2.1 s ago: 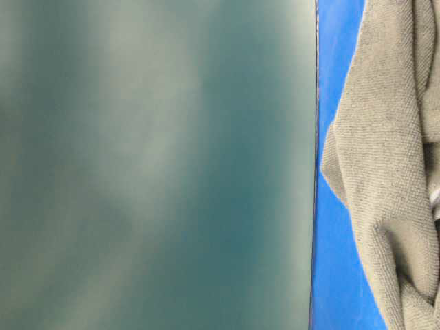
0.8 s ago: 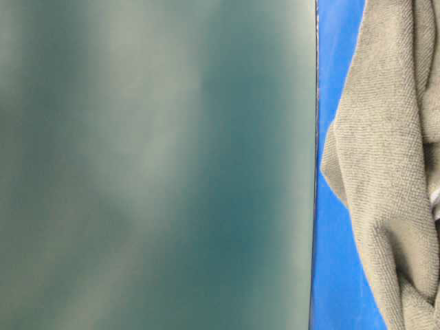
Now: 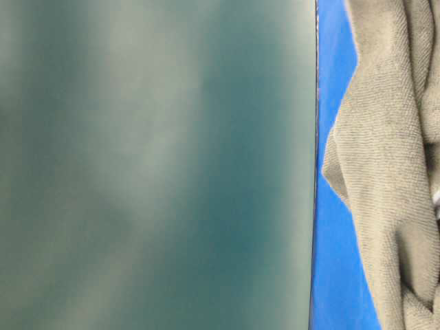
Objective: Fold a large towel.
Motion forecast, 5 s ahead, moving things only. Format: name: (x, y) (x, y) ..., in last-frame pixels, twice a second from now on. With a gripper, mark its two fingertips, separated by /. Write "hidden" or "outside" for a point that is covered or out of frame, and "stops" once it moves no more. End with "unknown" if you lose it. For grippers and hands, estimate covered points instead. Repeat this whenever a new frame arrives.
large grey-green towel: (393, 158) (327, 165) (273, 162) (223, 155) (184, 159) (181, 165) (221, 165) (261, 165) (302, 164) (345, 161) (389, 165)
left gripper: outside outside (66, 285)/(71, 288) outside outside outside outside outside (124, 311)/(127, 316) outside outside

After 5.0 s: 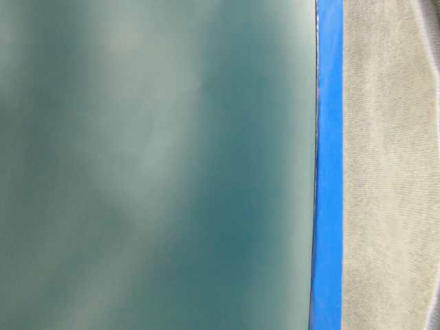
large grey-green towel: (392, 165) (393, 165) (393, 165) (393, 165) (395, 165) (396, 165) (349, 167) (302, 164) (257, 153) (235, 124) (246, 68)
left gripper: outside outside outside (298, 318)/(318, 320) (365, 307)/(367, 314) (363, 318)/(364, 324) outside outside outside (60, 115)/(73, 122) outside
right gripper: outside outside outside outside outside outside outside outside outside (162, 95)/(167, 90) (177, 68)/(182, 64)

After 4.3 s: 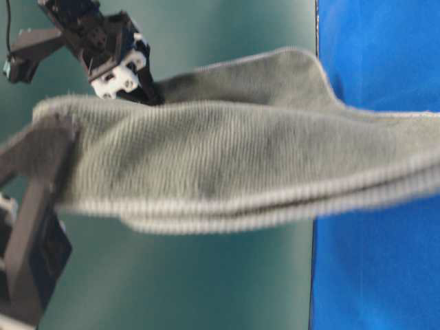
large grey-green towel: (230, 146) (242, 90) (253, 35) (284, 41) (327, 85) (368, 127) (373, 127) (379, 127) (384, 127) stops
left gripper: (60, 115)/(73, 122) outside outside outside outside outside outside outside (257, 199)/(261, 203) (288, 197)/(291, 201) (319, 194)/(321, 198)
right gripper: (156, 105)/(162, 100) (171, 79)/(176, 75) (187, 53)/(191, 49) (206, 72)/(211, 69) (229, 120)/(233, 116) (251, 165)/(255, 161) (254, 124)/(258, 120) (257, 82)/(261, 78) (261, 42)/(264, 38) (292, 58)/(295, 53) (323, 73)/(327, 67)

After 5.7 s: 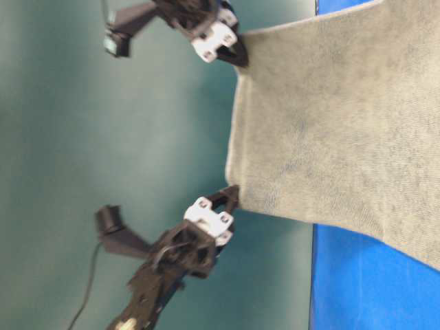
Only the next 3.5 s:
large grey-green towel: (347, 127) (325, 123) (357, 126) (403, 129) (407, 129) stops
left gripper: (236, 186)/(238, 190) (219, 221)/(224, 225) (309, 249)/(314, 254) (429, 260)/(430, 268) (417, 299)/(421, 308) outside outside outside
right gripper: (243, 67)/(247, 63) (211, 31)/(215, 28) outside outside outside outside outside outside

